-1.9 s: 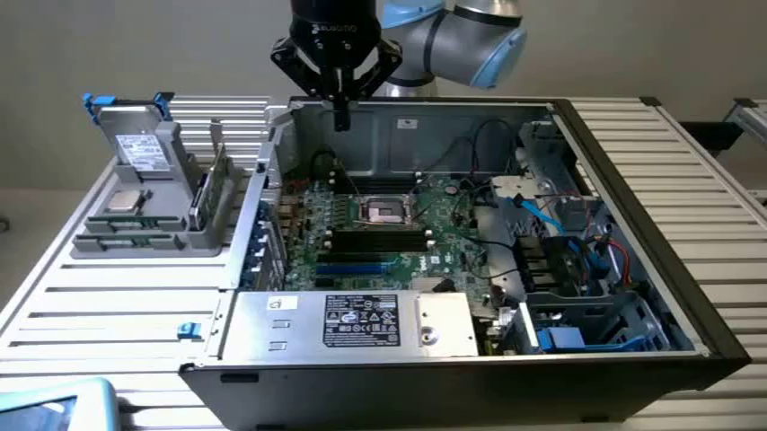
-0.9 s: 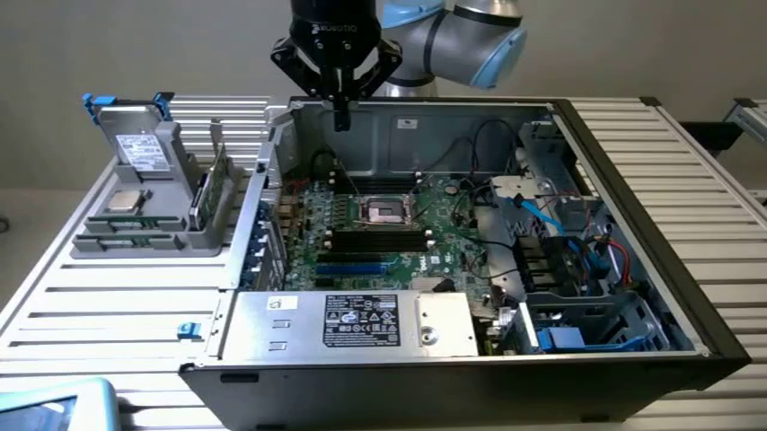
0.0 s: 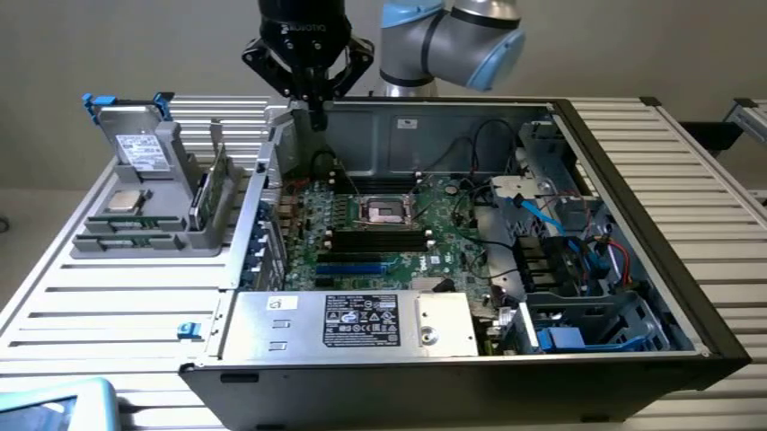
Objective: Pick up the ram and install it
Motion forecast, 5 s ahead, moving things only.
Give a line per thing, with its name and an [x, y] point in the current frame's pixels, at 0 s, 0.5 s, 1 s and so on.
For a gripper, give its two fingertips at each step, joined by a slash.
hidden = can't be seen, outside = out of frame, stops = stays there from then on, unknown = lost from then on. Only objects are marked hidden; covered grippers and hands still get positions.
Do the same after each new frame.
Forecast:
gripper: [323, 125]/[322, 125] [304, 125]/[303, 125] [285, 125]/[284, 125] [267, 125]/[266, 125] [247, 125]/[246, 125] [227, 125]/[226, 125] [207, 125]/[206, 125] [186, 126]/[185, 125] [165, 126]/[165, 126] [145, 126]/[144, 126] [125, 128]/[124, 128]

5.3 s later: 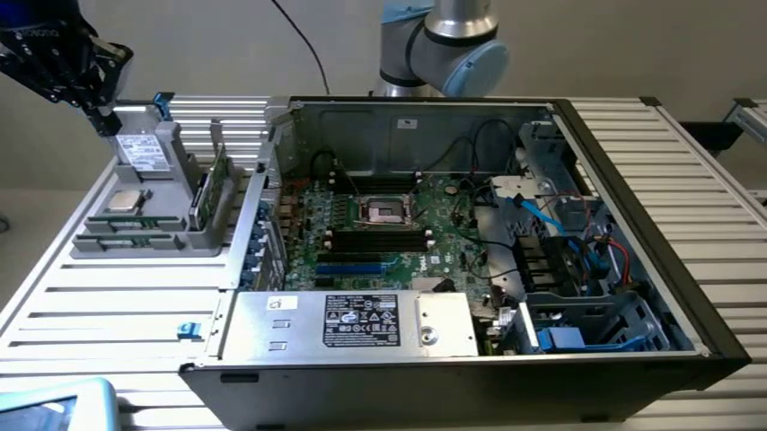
gripper: [114, 130]/[113, 130] [104, 127]/[103, 127] [90, 125]/[90, 125] [82, 125]/[81, 125] stops

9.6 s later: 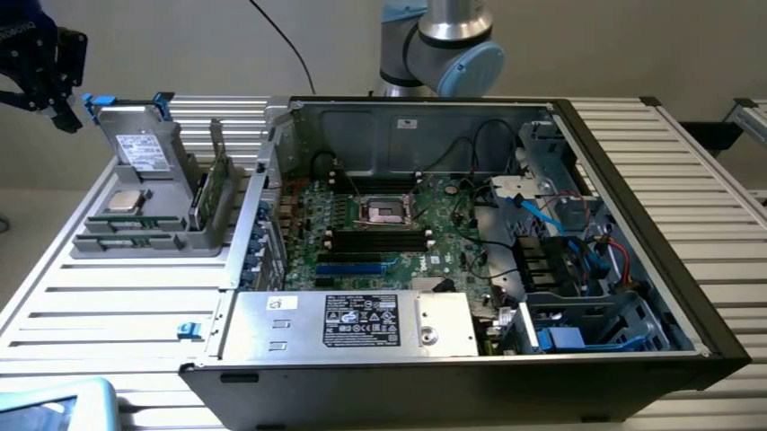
gripper: [71, 127]/[70, 127] [69, 128]/[69, 128] [68, 129]/[68, 130] [72, 130]/[72, 130] [73, 130]/[72, 130] [74, 129]/[72, 131] [79, 125]/[66, 136] [85, 122]/[62, 142] [91, 129]/[71, 148] [95, 135]/[75, 155] [101, 141]/[82, 161]

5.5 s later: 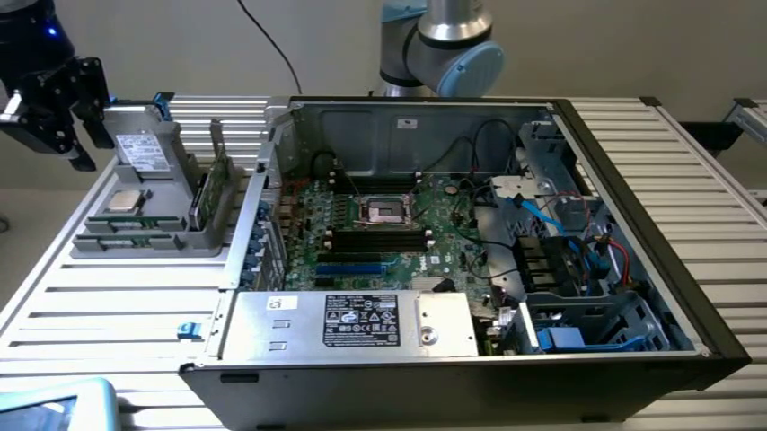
gripper: [104, 147]/[86, 167] [108, 152]/[90, 173] [111, 158]/[94, 178] [114, 164]/[97, 184] [117, 169]/[101, 189] [119, 176]/[103, 196] [122, 182]/[107, 203] [125, 187]/[110, 208] [128, 192]/[113, 213] [130, 197]/[117, 218] [133, 202]/[120, 223]

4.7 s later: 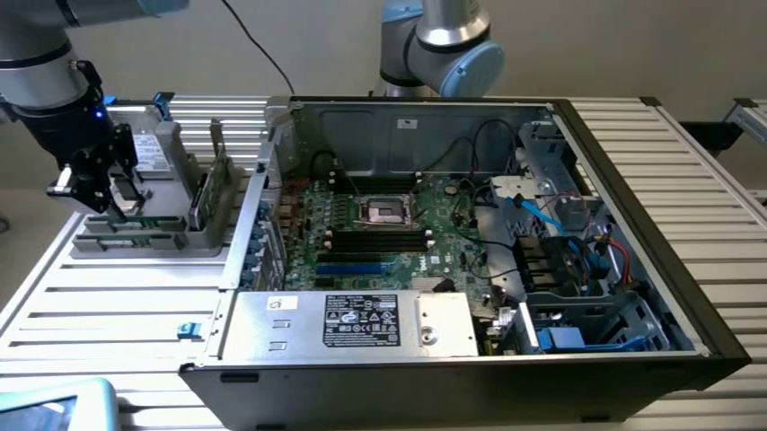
gripper: [132, 199]/[118, 220] [134, 204]/[121, 225] [136, 210]/[123, 231] [138, 215]/[125, 236] [141, 219]/[128, 240] [143, 223]/[130, 243] [142, 225]/[130, 245] [142, 231]/[133, 246] [142, 232]/[133, 248] [140, 237]/[136, 244] [139, 239]/[137, 241]

